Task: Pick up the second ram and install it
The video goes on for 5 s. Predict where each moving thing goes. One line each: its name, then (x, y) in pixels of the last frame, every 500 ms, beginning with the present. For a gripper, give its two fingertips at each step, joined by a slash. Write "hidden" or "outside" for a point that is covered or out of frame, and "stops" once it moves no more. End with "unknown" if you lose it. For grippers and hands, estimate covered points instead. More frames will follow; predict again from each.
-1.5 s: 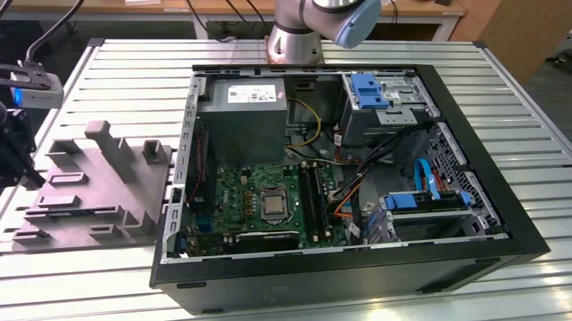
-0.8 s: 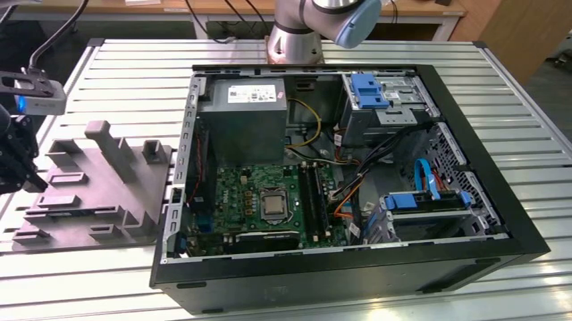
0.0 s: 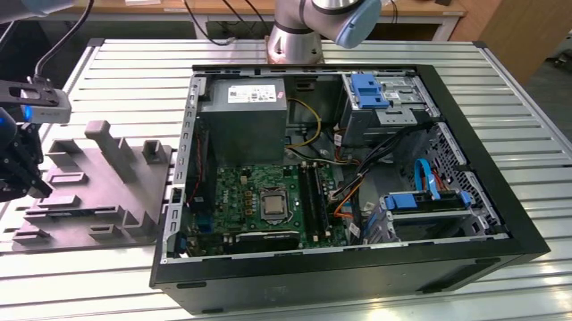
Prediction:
gripper: (51, 203)/(51, 203) (54, 206)/(54, 206) (57, 208)/(57, 208) (60, 210)/(60, 211) (62, 212)/(62, 212) (62, 212)/(62, 212) (64, 209)/(61, 216) (65, 205)/(59, 220) (67, 206)/(61, 221) (70, 207)/(64, 222) (73, 210)/(67, 225)

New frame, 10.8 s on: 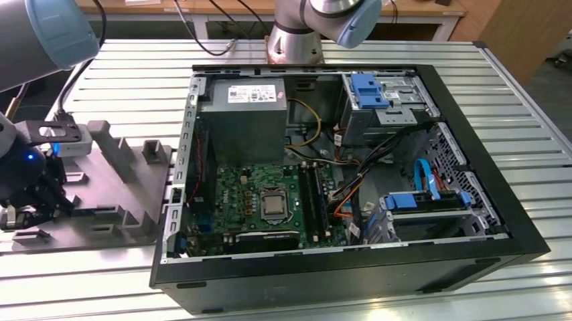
RAM stick: (72, 213) (72, 213) (72, 213) (72, 213) (72, 213) (71, 213) (71, 212) (71, 212) (70, 212) (67, 209) (63, 206)
gripper: (74, 216)/(72, 222) (74, 216)/(72, 222) (73, 218)/(73, 220) (73, 218)/(73, 220) (73, 218)/(73, 219) (72, 218)/(72, 219) (72, 218)/(72, 218) (72, 218)/(72, 218) (72, 218)/(72, 218) (69, 216)/(69, 217) (65, 212)/(65, 213)

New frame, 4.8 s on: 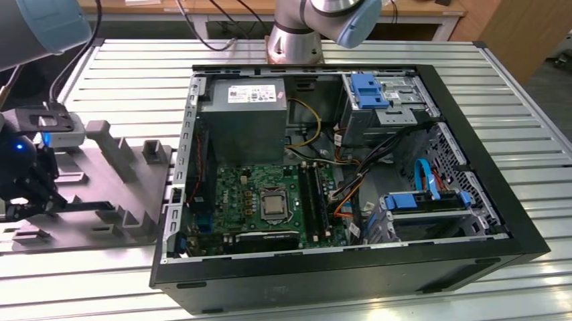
RAM stick: (65, 208) (60, 203) (55, 197) (48, 192) (41, 186) (34, 180) (26, 173) (21, 168) (14, 160) (7, 149) (0, 138)
gripper: (67, 214)/(67, 215) (62, 210)/(61, 210) (55, 205)/(55, 205) (48, 199)/(48, 200) (42, 194)/(41, 195) (34, 188)/(34, 189) (26, 182)/(26, 183) (21, 178)/(21, 179) (13, 172)/(13, 173) outside outside

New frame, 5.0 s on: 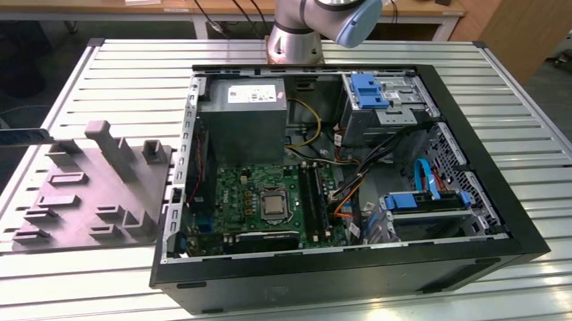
RAM stick: (0, 138) (0, 132) (0, 130) (0, 129) (0, 129) (0, 129) (0, 129) (2, 129) (10, 129) (18, 128) (26, 128)
gripper: outside outside outside outside outside outside outside outside (2, 139)/(2, 140) (11, 138)/(11, 139) (21, 138)/(21, 139)

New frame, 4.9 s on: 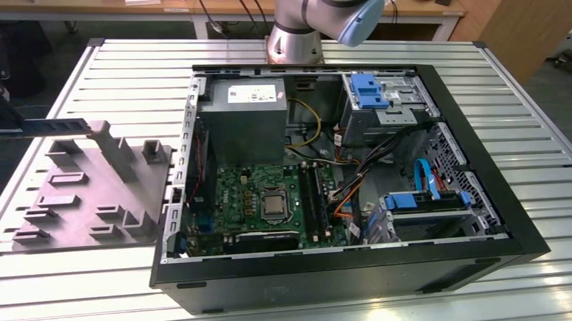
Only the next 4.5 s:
RAM stick: (24, 128) (34, 128) (44, 128) (55, 128) (66, 127) (77, 127) (86, 127) (95, 127) (105, 126) (113, 126)
gripper: (19, 138)/(19, 139) (29, 138)/(29, 139) (39, 137)/(38, 138) (49, 137)/(49, 138) (60, 136)/(60, 137) (71, 136)/(71, 137) (81, 135)/(80, 136) (89, 135)/(89, 136) (100, 135)/(99, 136) (109, 134)/(108, 135)

